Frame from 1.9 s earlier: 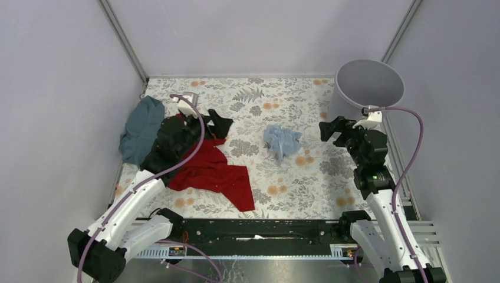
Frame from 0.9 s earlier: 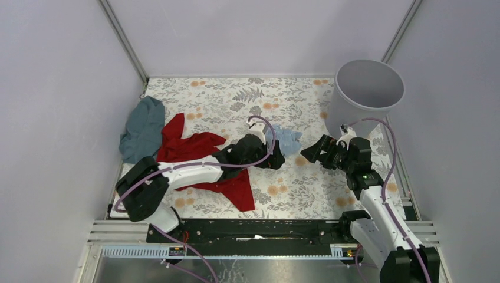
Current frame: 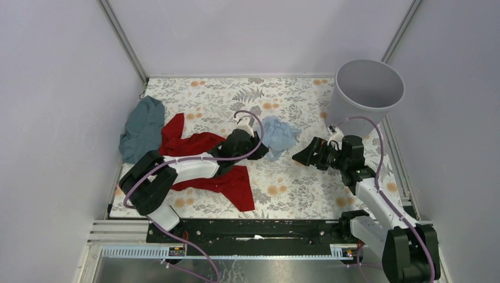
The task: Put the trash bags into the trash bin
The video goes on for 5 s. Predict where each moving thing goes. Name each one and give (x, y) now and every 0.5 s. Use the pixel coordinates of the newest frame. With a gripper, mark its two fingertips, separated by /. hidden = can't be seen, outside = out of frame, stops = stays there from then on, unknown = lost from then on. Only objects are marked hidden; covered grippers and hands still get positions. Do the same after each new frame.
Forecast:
light blue plastic trash bag: (277, 135) (270, 165) (270, 164) (270, 164) (270, 163) (270, 157) (267, 156) (263, 153) (265, 155) (270, 157) (275, 154)
robot's left gripper: (267, 149)/(268, 149) (251, 177)/(251, 177) (253, 174)/(253, 174) (253, 173)/(253, 173) (252, 175)/(252, 175) (257, 166)/(257, 166) (253, 166)/(253, 166) (248, 165)/(248, 165) (241, 162)/(241, 162) (236, 163)/(236, 163) (228, 162)/(228, 162)
robot's right gripper: (293, 157)/(305, 160) (285, 151)/(297, 152) (280, 158)/(291, 157) (287, 165)/(290, 165) (286, 142)/(303, 148) (290, 122)/(307, 132) (290, 152)/(308, 152) (283, 155)/(287, 155) (295, 150)/(295, 150) (318, 152)/(318, 152) (344, 148)/(344, 148)

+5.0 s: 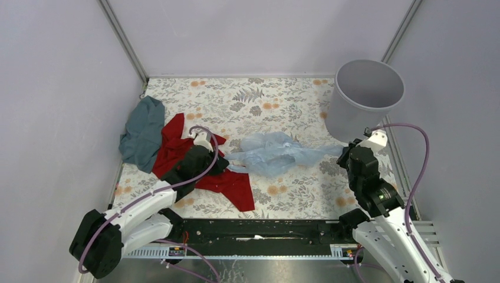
light blue plastic trash bag: (275, 154) (271, 156) (260, 149) (255, 147) (251, 146) (251, 146) (250, 149) (249, 152) (252, 146) (254, 143) (251, 141)
robot's left gripper: (228, 162)/(228, 162) (235, 163)/(235, 163) (223, 151)/(223, 151) (220, 159)/(220, 159) (213, 154)/(214, 154) (211, 149)/(231, 141) (259, 159)/(279, 156) (264, 161)/(280, 159) (271, 143)/(271, 143) (269, 143)/(269, 143) (263, 146)/(263, 146)
robot's right gripper: (345, 148)/(345, 148) (313, 153)/(314, 153) (295, 156)/(312, 154) (290, 146)/(308, 145) (283, 134)/(300, 133) (277, 144)/(284, 144) (281, 160)/(281, 160) (287, 163)/(287, 163) (287, 166)/(293, 168) (290, 140)/(306, 140) (272, 151)/(278, 139)

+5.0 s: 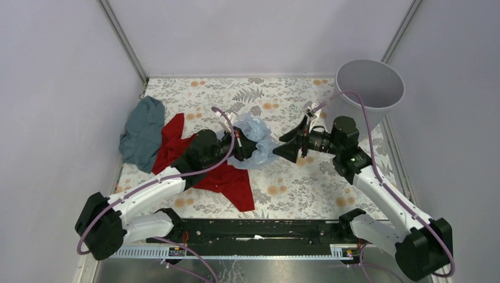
light blue plastic trash bag: (252, 141) (249, 141) (238, 135) (241, 138) (248, 142) (264, 148) (270, 150) (274, 143) (275, 147) (279, 152) (279, 153)
robot's left gripper: (263, 146)/(263, 146) (259, 144)/(259, 144) (241, 127)/(241, 127) (245, 131)/(245, 131) (255, 136)/(255, 136) (246, 141)/(264, 140) (268, 153)/(270, 153) (275, 156)/(276, 155) (269, 150)/(286, 150) (225, 139)/(244, 137) (222, 162)/(236, 157)
robot's right gripper: (273, 151)/(279, 139) (261, 157)/(262, 153) (267, 159)/(267, 158) (270, 170)/(284, 156) (261, 159)/(275, 148) (290, 155)/(290, 155) (295, 155)/(295, 155) (295, 139)/(295, 139) (304, 146)/(304, 146) (314, 147)/(314, 147) (315, 149)/(315, 149)

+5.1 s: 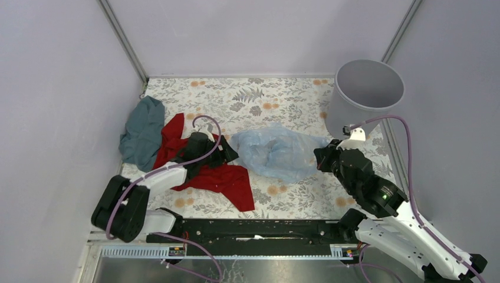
light blue plastic trash bag: (279, 153) (279, 154) (278, 155) (278, 151) (278, 150) (278, 150) (278, 150) (276, 122) (267, 77) (279, 83) (268, 99)
robot's left gripper: (226, 160)/(238, 155) (232, 151)/(240, 147) (231, 152)/(231, 152) (228, 139)/(233, 137) (218, 161)/(234, 154) (228, 156)/(240, 152) (240, 153)/(247, 151) (247, 73)/(247, 73) (225, 115)/(225, 115) (235, 51)/(235, 51) (223, 161)/(223, 161)
robot's right gripper: (315, 150)/(315, 150) (315, 153)/(315, 153) (313, 163)/(313, 163) (304, 149)/(304, 149) (306, 154)/(306, 154) (307, 153)/(307, 153) (307, 153)/(307, 153) (303, 82)/(303, 82) (300, 120)/(300, 120) (314, 56)/(314, 56) (299, 145)/(299, 145)

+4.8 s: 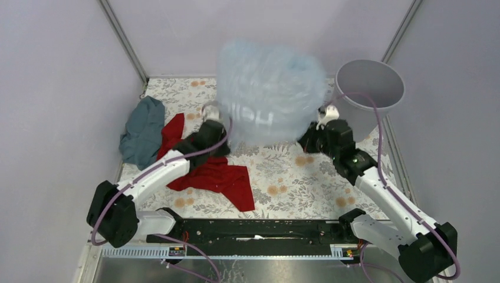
light blue plastic trash bag: (270, 93) (266, 112) (266, 134) (266, 145) (267, 141) (268, 141) (268, 141) (247, 136) (244, 141) stops
grey trash bin: (365, 100) (365, 100) (365, 100) (365, 100) (365, 100) (365, 100) (365, 100) (365, 100) (365, 100) (365, 100) (356, 111)
robot's left gripper: (230, 145)/(230, 145) (227, 124)/(227, 124) (252, 126)/(252, 126) (255, 135)/(261, 134) (257, 130)/(264, 129) (265, 132)/(271, 132) (267, 133)/(267, 133) (234, 126)/(234, 126) (233, 136)/(233, 136) (234, 140)/(234, 140) (229, 136)/(229, 136)
robot's right gripper: (297, 138)/(297, 138) (289, 131)/(289, 131) (260, 139)/(260, 139) (259, 142)/(259, 142) (260, 149)/(260, 149) (260, 149)/(260, 149) (260, 151)/(266, 146) (300, 134)/(323, 131) (338, 82)/(366, 85) (333, 92)/(350, 93) (331, 102)/(333, 102)

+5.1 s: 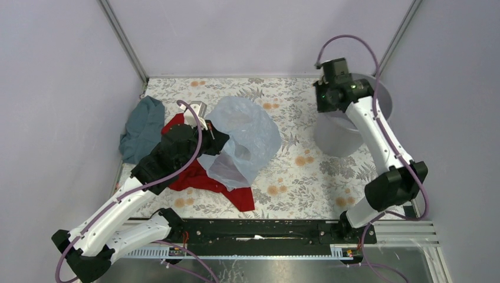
light blue plastic trash bag: (240, 142) (237, 138) (232, 136) (222, 133) (212, 134) (212, 131) (221, 128) (221, 131) (236, 127) (253, 87) (294, 63)
grey trash bin: (353, 114) (328, 123) (321, 125) (314, 127) stops
robot's left gripper: (228, 135)/(228, 135) (220, 130)/(220, 130) (215, 128)/(215, 128) (204, 114)/(204, 114) (215, 108)/(215, 108) (227, 115)/(227, 115) (223, 111)/(223, 111) (230, 112)/(230, 112) (182, 114)/(200, 117) (156, 115)/(176, 112) (188, 103)/(210, 105)
robot's right gripper: (319, 109)/(321, 109) (298, 126)/(300, 125) (289, 130)/(290, 129) (277, 133)/(297, 124) (240, 126)/(249, 106) (210, 139)/(219, 118) (209, 135)/(219, 116) (204, 123)/(212, 116) (232, 104)/(232, 104) (280, 44)/(280, 44) (326, 64)/(326, 64)

